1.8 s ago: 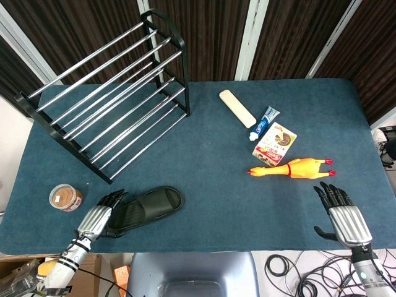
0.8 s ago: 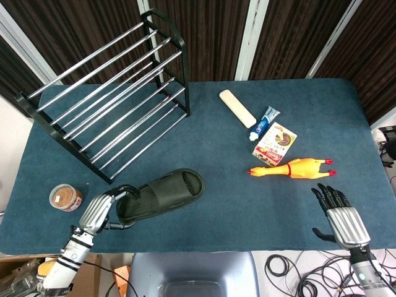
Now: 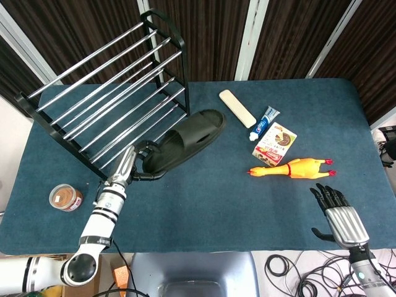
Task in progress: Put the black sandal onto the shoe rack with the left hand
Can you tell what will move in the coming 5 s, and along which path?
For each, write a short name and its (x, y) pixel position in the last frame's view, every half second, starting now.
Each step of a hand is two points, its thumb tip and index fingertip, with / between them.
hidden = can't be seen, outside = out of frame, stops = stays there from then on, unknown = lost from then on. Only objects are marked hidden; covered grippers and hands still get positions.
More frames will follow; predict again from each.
black sandal: (184, 142) (161, 114) (140, 103) (132, 103) (138, 107) (141, 108) (142, 108) (141, 108) (138, 109) (135, 111) (140, 111)
left robot hand: (165, 172)/(159, 150) (150, 144)/(142, 126) (132, 134)/(122, 112) (126, 131)/(116, 108) (132, 133)/(121, 107) (141, 135)/(127, 103) (145, 143)/(131, 106) (137, 154)/(125, 114) (126, 154)/(113, 116) (120, 158)/(108, 120) (134, 156)/(124, 117)

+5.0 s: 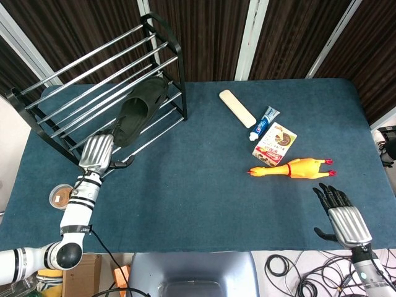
black sandal: (140, 111) (143, 112) (145, 113) (145, 113) (145, 113) (145, 113) (144, 110) (143, 106) (142, 102) stops
left robot hand: (134, 156)/(124, 117) (148, 150)/(140, 112) (160, 141)/(154, 103) (164, 142)/(160, 103) (158, 156)/(160, 117) (148, 150)/(148, 116) (145, 148)/(147, 111) (143, 144)/(149, 103) (143, 132)/(150, 92) (143, 129)/(149, 89) (142, 143)/(146, 113)

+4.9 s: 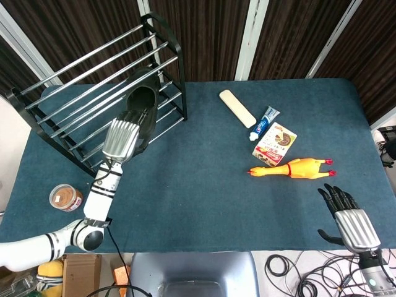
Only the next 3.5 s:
black sandal: (142, 102) (142, 102) (144, 100) (146, 96) (148, 93) (149, 89) stops
left robot hand: (147, 140)/(148, 110) (133, 149)/(141, 119) (144, 149)/(151, 119) (157, 141)/(162, 110) (162, 133)/(164, 101) (165, 127)/(166, 95) (150, 140)/(152, 106) (80, 207)/(79, 171)

